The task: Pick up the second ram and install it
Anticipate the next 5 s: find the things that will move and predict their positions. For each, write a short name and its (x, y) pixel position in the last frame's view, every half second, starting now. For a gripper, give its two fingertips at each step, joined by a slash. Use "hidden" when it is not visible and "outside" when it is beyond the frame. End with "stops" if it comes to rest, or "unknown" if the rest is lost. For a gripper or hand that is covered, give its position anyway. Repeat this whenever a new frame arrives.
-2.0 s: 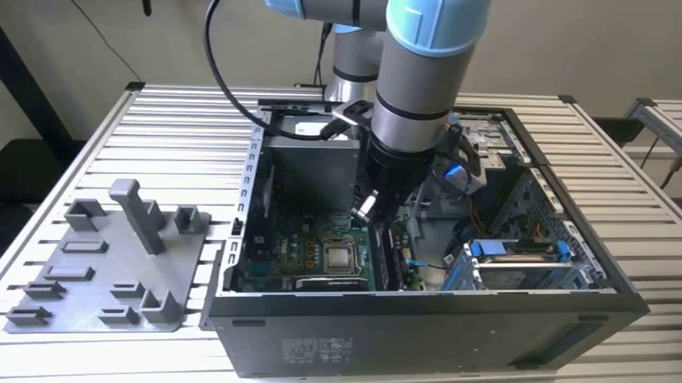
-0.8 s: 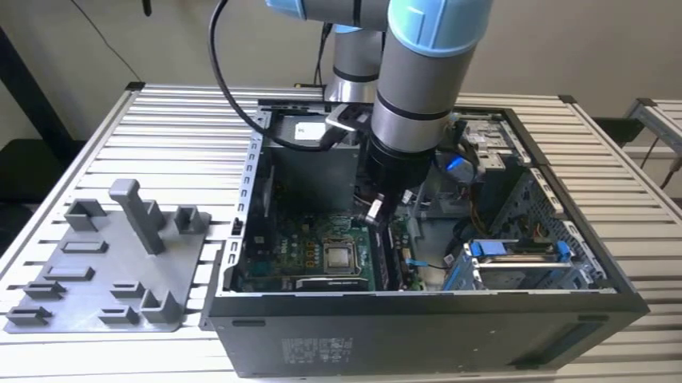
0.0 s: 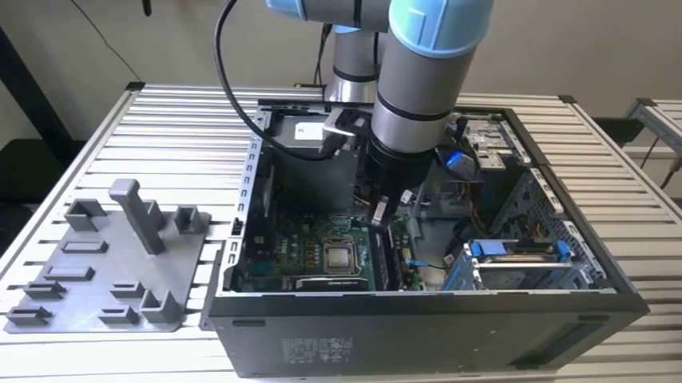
gripper: (379, 229)/(379, 229) (379, 229)/(379, 229) (381, 229)/(381, 229) (381, 229)/(381, 229) (381, 229)/(381, 230) (381, 229)/(381, 230) (381, 229)/(381, 230) (382, 231)/(382, 231) (383, 235)/(383, 235) (384, 242)/(384, 242) (386, 247)/(386, 247)

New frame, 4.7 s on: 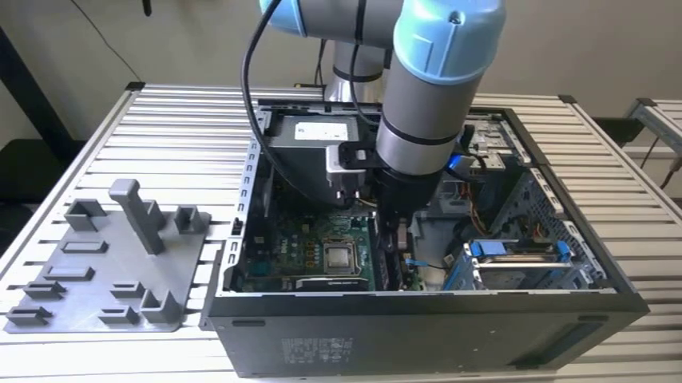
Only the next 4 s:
dark RAM stick: (390, 256) (390, 256) (390, 256) (390, 256) (390, 256) (390, 256) (392, 252) (395, 247) (396, 242)

